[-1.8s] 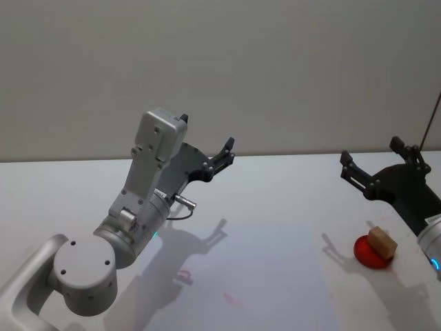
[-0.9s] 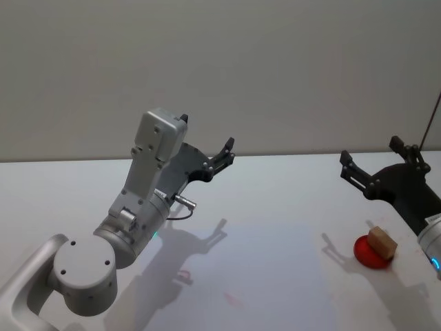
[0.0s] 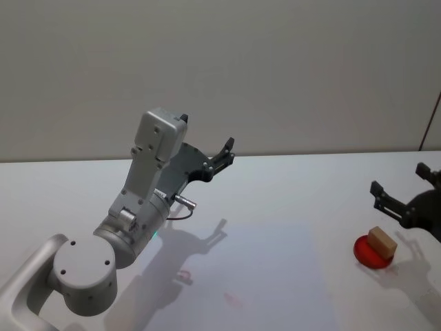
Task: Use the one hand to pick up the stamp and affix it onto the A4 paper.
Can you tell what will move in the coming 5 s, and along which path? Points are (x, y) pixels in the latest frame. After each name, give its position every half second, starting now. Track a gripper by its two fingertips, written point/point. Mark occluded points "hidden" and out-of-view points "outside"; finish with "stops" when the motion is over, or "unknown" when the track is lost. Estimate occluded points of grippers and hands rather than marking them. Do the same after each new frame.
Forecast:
robot's right gripper: (374, 189)/(417, 171) (388, 209)/(430, 191) (387, 221)/(427, 202) (384, 232)/(422, 213) (380, 239)/(418, 220) (377, 242)/(415, 223) (372, 242)/(409, 224) (369, 243)/(405, 224) (365, 245)/(401, 226) (367, 244)/(394, 230) (377, 241)/(387, 235)

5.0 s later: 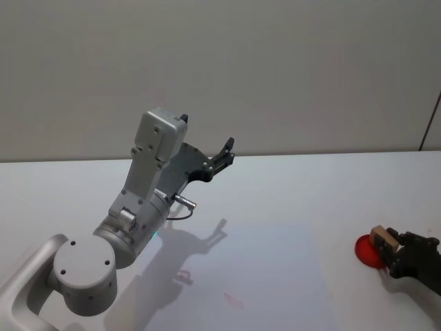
wooden block stamp: (384, 241) (380, 234) (352, 222) (315, 234) (295, 251) (289, 262) (286, 273) (291, 280) (294, 282) (296, 282) (295, 273)
robot's right gripper: (377, 241)/(387, 235) (374, 234)/(382, 229) (350, 220)/(358, 215) (309, 235)/(316, 229) (289, 254)/(296, 247) (281, 264)/(288, 257) (280, 275)/(287, 268) (285, 281)/(292, 274) (288, 283)/(295, 276) (291, 285)/(298, 278) (290, 278)/(297, 271)

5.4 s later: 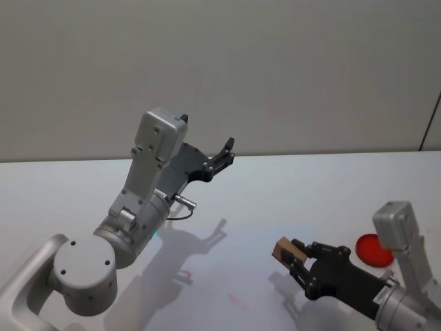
wooden block stamp: (289, 254) (314, 236) (350, 226) (376, 237) (390, 242) (393, 246) (389, 247) (385, 246) (381, 246) stops
robot's right gripper: (284, 256)/(292, 249) (306, 228)/(314, 222) (345, 226)/(353, 220) (373, 240)/(381, 234) (386, 244)/(394, 238) (387, 246)/(395, 241) (383, 248)/(391, 243) (377, 244)/(385, 239) (373, 245)/(381, 240) stops

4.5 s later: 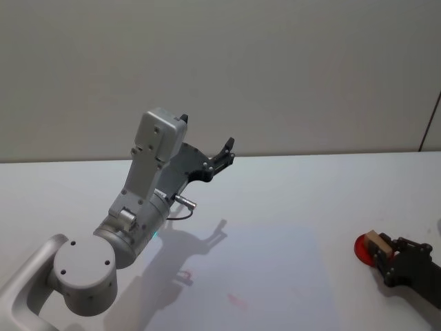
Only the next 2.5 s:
robot's right gripper: (371, 247)/(379, 242) (371, 248)/(379, 242) (370, 249)/(380, 243) (362, 250)/(387, 235) (356, 242)/(391, 221) (354, 224)/(392, 204)

